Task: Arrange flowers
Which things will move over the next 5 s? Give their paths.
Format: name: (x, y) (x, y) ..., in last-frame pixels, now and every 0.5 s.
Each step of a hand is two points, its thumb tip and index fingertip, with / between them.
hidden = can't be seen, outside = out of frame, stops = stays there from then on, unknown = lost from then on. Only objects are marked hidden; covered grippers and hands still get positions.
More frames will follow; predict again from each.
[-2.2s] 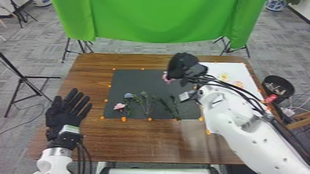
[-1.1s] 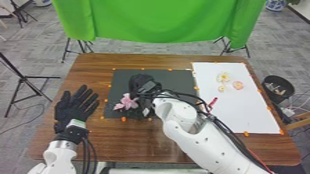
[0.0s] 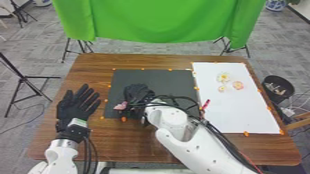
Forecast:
pink lily flower: (129, 104) (130, 105) (131, 105) (131, 105) (133, 104) (135, 104) hidden hidden (144, 101) stops
left hand: (69, 91)/(86, 85) (70, 91)/(86, 85) (68, 93)/(84, 87) (69, 93)/(85, 87) (70, 92)/(87, 86) (71, 93)/(87, 86) (70, 93)/(86, 87) (69, 94)/(85, 88) (68, 94)/(84, 88) (66, 95)/(82, 88) (65, 95)/(81, 89)
right hand: (129, 106)/(126, 98) (130, 107)/(126, 97) (133, 101)/(129, 94) (131, 106)/(127, 98) (132, 108)/(128, 100) (133, 106)/(129, 97) (134, 101)/(132, 92) (139, 104)/(136, 95) (142, 104)/(137, 95) (143, 104)/(138, 93) (147, 100)/(150, 80)

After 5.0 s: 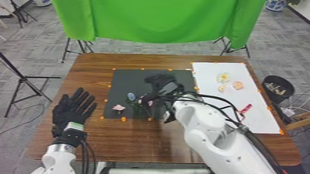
small cream daisy: (222, 88) (222, 88) hidden hidden hidden (160, 96) hidden hidden (161, 105) stops
right hand: (142, 101)/(145, 80) (216, 82)/(219, 71) (221, 99)/(217, 90) (220, 99)/(217, 93) (194, 99)/(191, 93) (167, 99)/(165, 93) (157, 101)/(156, 95) (156, 102)/(153, 96) (156, 101)/(157, 92) (193, 97)/(195, 83) (232, 96)/(235, 84)

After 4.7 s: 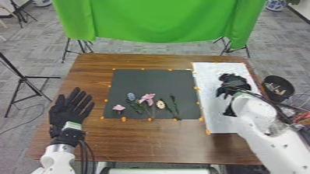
peach flower: hidden (239, 87) (235, 90) hidden hidden (227, 94) hidden hidden hidden hidden hidden
right hand: (217, 95)/(219, 79) (235, 97)/(237, 86) (231, 97)/(237, 88) (228, 97)/(234, 87) (228, 96)/(232, 87) (225, 95)/(228, 88) (224, 99)/(223, 89) (214, 96)/(211, 89) (198, 89)/(197, 83) (173, 94)/(171, 89) (169, 102)/(168, 93)

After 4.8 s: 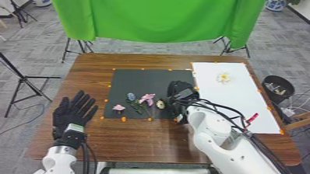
white flower with yellow centre: (223, 78) (223, 78) (223, 78) (224, 78) (224, 78) (209, 84) (194, 96) (190, 105) (189, 111) stops
left hand: (66, 98)/(82, 91) (65, 99)/(81, 92) (65, 98)/(81, 91) (66, 98)/(82, 91) (68, 97)/(84, 90) (67, 97)/(84, 90) (69, 98)/(86, 91) (71, 98)/(88, 91) (70, 97)/(86, 90) (62, 92)/(79, 85) (55, 88)/(72, 81)
right hand: (170, 102)/(169, 96) (169, 100)/(168, 87) (200, 85)/(205, 71) (220, 78)/(226, 66) (221, 83)/(222, 75) (205, 88)/(206, 80) (190, 100)/(191, 92) (186, 105)/(186, 93) (191, 101)/(187, 86) (213, 83)/(205, 73) (235, 64)/(223, 60)

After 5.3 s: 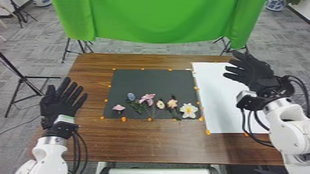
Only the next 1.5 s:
left hand: (51, 86)/(68, 78) (50, 84)/(67, 76) (40, 85)/(59, 76) (25, 89)/(46, 77)
right hand: (248, 54)/(233, 53) (249, 54)/(234, 52) (243, 56)/(227, 54) (233, 58)/(216, 57)

